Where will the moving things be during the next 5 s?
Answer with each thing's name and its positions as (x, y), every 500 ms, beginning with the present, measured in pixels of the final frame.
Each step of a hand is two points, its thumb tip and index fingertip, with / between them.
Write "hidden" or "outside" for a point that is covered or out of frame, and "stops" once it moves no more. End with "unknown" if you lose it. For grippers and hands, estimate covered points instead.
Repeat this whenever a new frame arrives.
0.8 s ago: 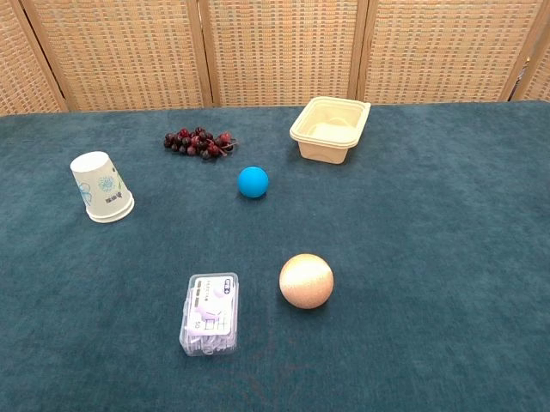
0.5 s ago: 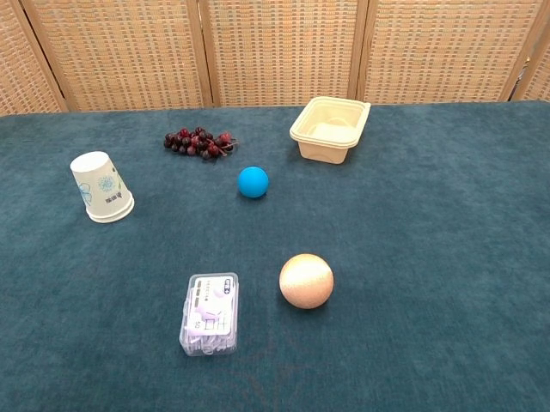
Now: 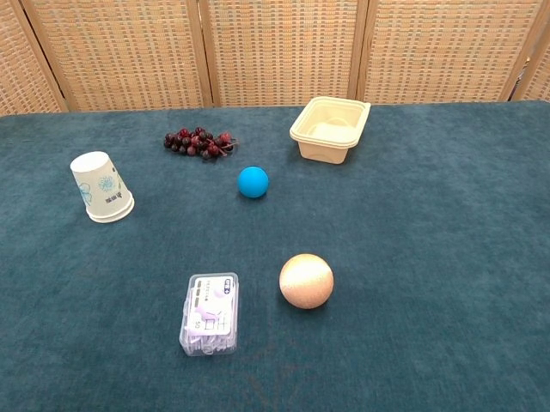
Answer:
white paper cup with blue flowers: (101, 185) (101, 185) (101, 185) (101, 185) (101, 185) (101, 185) (101, 185) (101, 185) (104, 179) (90, 142) (60, 100)
five-fingered robot hand: outside outside outside outside (41, 162)/(67, 125) (66, 166)/(89, 130) (75, 175)/(97, 142) (77, 180)/(97, 150) (82, 173)/(97, 146) (64, 133)/(80, 106) (29, 90)/(47, 60)

